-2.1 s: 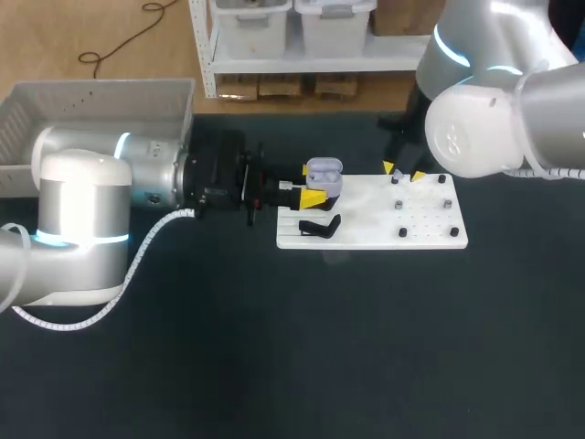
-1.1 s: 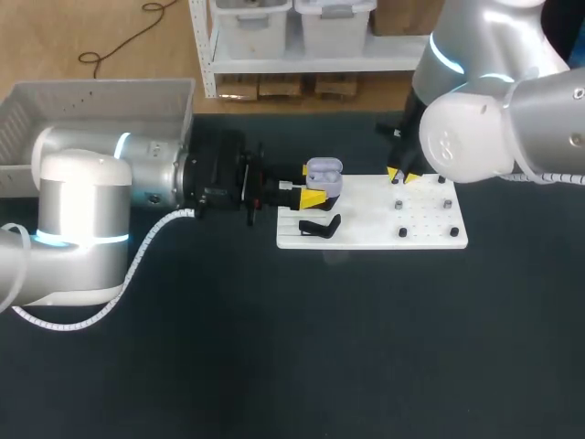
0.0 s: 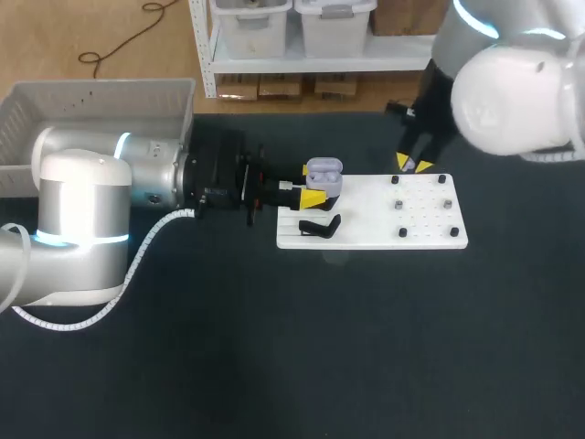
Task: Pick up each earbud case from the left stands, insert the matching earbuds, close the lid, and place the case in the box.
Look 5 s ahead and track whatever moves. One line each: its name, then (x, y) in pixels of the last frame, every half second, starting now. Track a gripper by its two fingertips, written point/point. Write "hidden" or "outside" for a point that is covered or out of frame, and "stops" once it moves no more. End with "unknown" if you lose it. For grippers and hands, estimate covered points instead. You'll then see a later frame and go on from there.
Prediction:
lavender earbud: (409, 165) (386, 141) (352, 146) (341, 145) (333, 151) (324, 159) (319, 166) (317, 170) stops
robot's right gripper: (405, 167)/(415, 170) (390, 139)/(401, 142) (347, 147)/(359, 148) (335, 149)/(347, 149) (325, 157)/(337, 156) (319, 164)/(329, 163) (308, 172)/(319, 169) (312, 174)/(323, 172) stops

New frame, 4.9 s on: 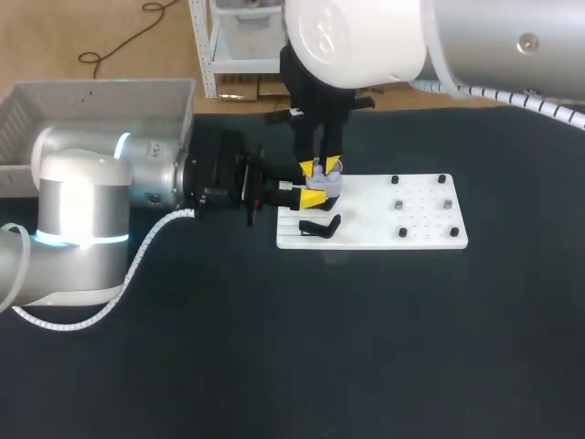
lavender earbud case: (324, 178) (324, 178) (324, 178) (324, 178) (324, 178) (324, 178) (324, 180) (324, 182) (321, 171) (277, 130) (207, 87)
robot's left gripper: (325, 181)/(324, 194) (325, 181)/(324, 193) (325, 181)/(324, 193) (325, 181)/(324, 193) (325, 181)/(324, 193) (325, 181)/(324, 193) (325, 181)/(324, 194) (325, 181)/(324, 193) (324, 171)/(323, 184) (294, 134)/(295, 145) (208, 78)/(213, 90)
robot's right gripper: (312, 175)/(323, 172) (307, 177)/(325, 173) (290, 162)/(350, 153) (326, 145)/(385, 150) (332, 152)/(389, 159) (324, 158)/(382, 163) (324, 166)/(383, 170) (328, 164)/(387, 169) (333, 137)/(397, 134) (361, 141)/(429, 141) (363, 144)/(432, 144)

